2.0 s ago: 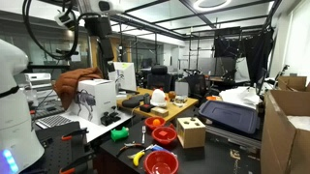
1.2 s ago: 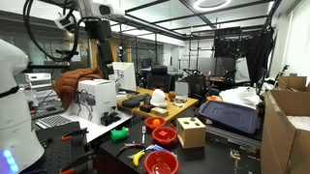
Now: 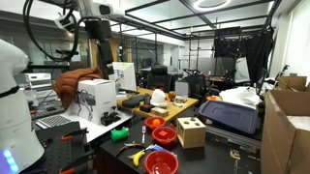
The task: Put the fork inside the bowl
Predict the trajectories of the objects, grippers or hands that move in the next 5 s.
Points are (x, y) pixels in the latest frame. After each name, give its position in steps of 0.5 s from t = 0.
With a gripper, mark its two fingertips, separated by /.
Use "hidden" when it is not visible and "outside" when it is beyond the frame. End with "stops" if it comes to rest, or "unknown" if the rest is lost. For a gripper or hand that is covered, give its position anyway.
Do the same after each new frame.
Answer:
gripper: (112, 74)/(108, 69) (113, 73)/(108, 69) (118, 72)/(113, 68) (136, 78)/(128, 74) (148, 83)/(137, 79) (156, 91)/(143, 86) (161, 95)/(145, 90) (153, 100)/(137, 93) (152, 102)/(135, 96) (157, 107)/(141, 105) (154, 115)/(137, 113)

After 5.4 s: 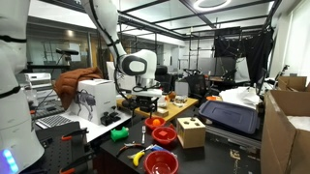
gripper: (150, 118)/(134, 117) (149, 119)/(134, 118) (149, 119)/(133, 118) (149, 119)/(133, 118) (152, 119)/(137, 119) (158, 116)/(144, 117) (155, 119)/(142, 119) (157, 127)/(145, 128) (151, 123)/(139, 123) (149, 124)/(137, 124) (146, 130)/(135, 129)

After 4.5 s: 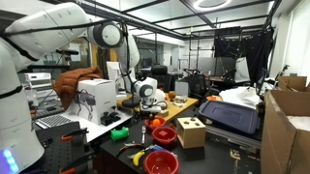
gripper: (149, 124)/(137, 124) (146, 130)/(135, 129) (147, 132)/(136, 131) (148, 134)/(137, 134) (149, 134)/(142, 135) (146, 134)/(144, 135) (147, 137)/(145, 137) (144, 132)/(143, 132) (145, 128)/(144, 128) (147, 128)/(141, 127) (147, 131)/(136, 130)

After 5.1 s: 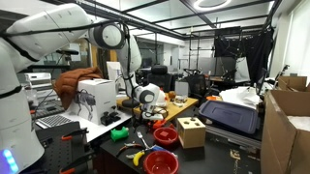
silver fork: (143, 139) (143, 139) (143, 139) (143, 139) (143, 140) (143, 138) (144, 133) (147, 131) (154, 132) (158, 139) (159, 148)
gripper: (146, 133)/(135, 132) (146, 137)/(135, 138) (148, 137)/(136, 139) (146, 139)/(139, 140) (144, 140)/(142, 140) (142, 138)/(141, 138) (143, 131)/(142, 131) (146, 129)/(145, 129) (153, 131)/(152, 131) (159, 137)/(158, 137) (159, 148)/(158, 148)

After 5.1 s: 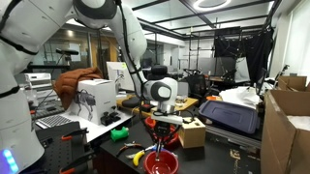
silver fork: (158, 151) (157, 156) (156, 162) (156, 166) (157, 169) stops
gripper: (159, 151)/(158, 151) (157, 157)/(155, 157) (151, 161)/(149, 161) (152, 159)/(152, 159) (157, 154)/(149, 154) (159, 136)/(145, 137) (158, 123)/(145, 124) (150, 123)/(137, 123) (146, 118)/(132, 117) (149, 106)/(135, 105) (144, 100)/(132, 98)

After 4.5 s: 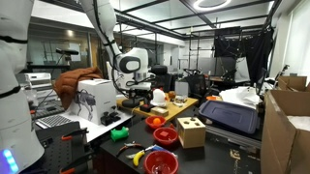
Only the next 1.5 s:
gripper: (148, 105)/(135, 104) (144, 100)/(132, 98) (141, 94)/(130, 92) (138, 89)/(130, 86)

